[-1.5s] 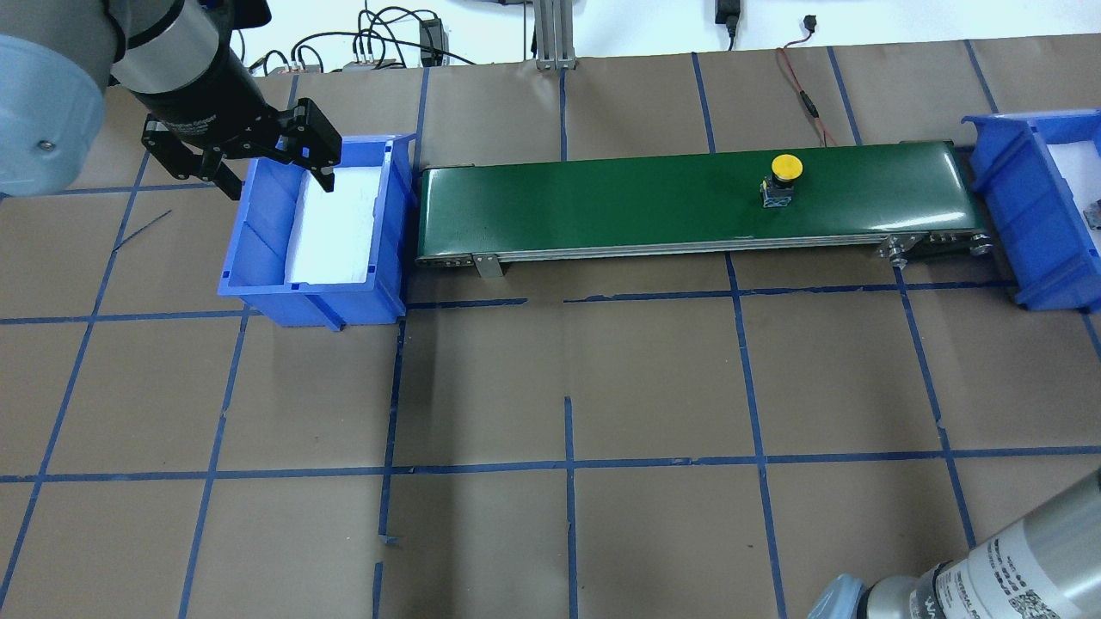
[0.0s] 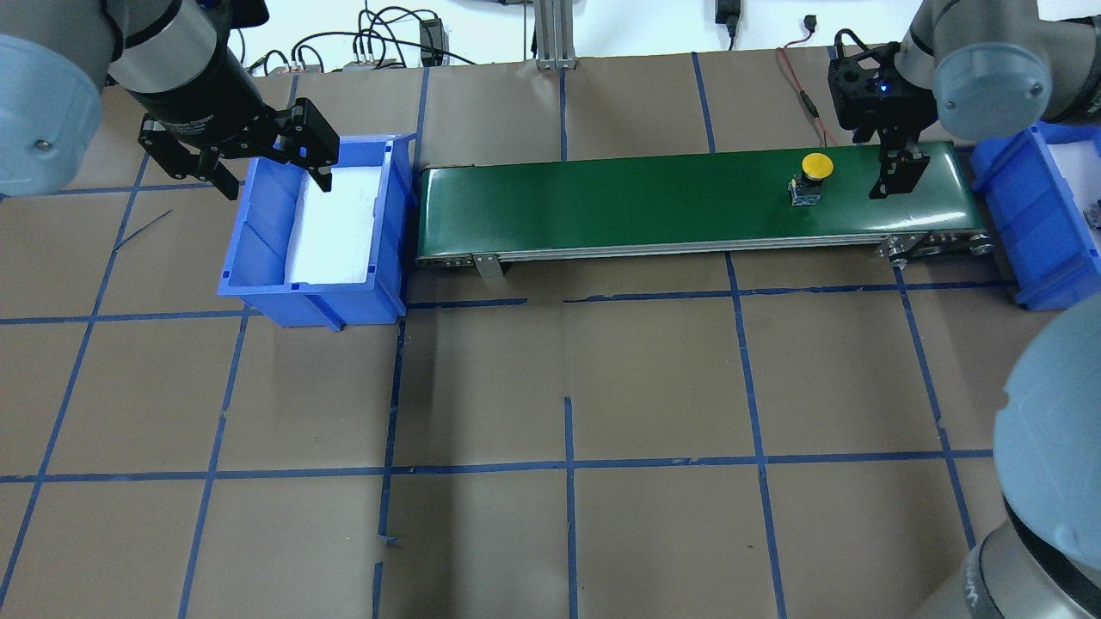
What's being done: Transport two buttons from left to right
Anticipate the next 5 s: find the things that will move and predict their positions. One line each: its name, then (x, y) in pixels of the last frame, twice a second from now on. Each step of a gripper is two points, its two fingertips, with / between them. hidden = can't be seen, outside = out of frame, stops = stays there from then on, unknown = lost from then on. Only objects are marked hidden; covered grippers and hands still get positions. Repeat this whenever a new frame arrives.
yellow push button: (810, 179) (816, 179) (826, 177) (834, 174) (841, 171) (883, 152) (971, 123) (1085, 132) (1089, 173) (1089, 186) (1089, 198)
robot's right gripper: (879, 193)/(865, 141) (866, 195)/(849, 143) (856, 198)/(840, 145) (851, 198)/(836, 148) (866, 184)/(858, 159) (876, 166)/(871, 146) (998, 132)/(992, 110) outside outside outside/(1096, 190) (1099, 216)/(1089, 194)

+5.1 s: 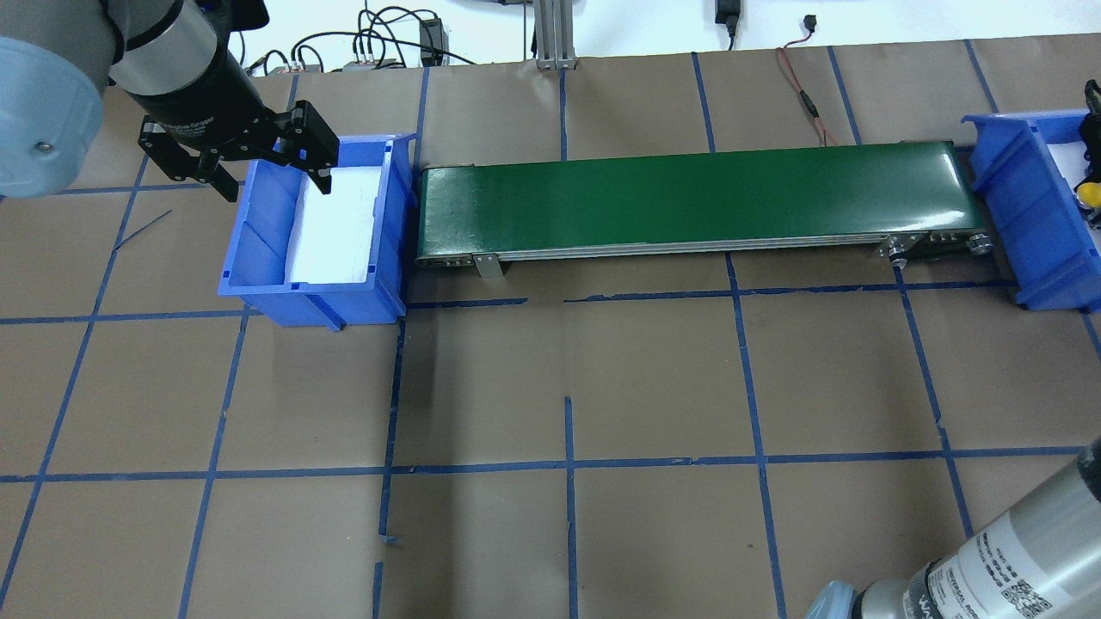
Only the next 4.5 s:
robot's right gripper: outside/(1090, 190) outside outside outside (898, 150)/(969, 101) (767, 156)/(857, 142) (740, 159)/(831, 153) stops

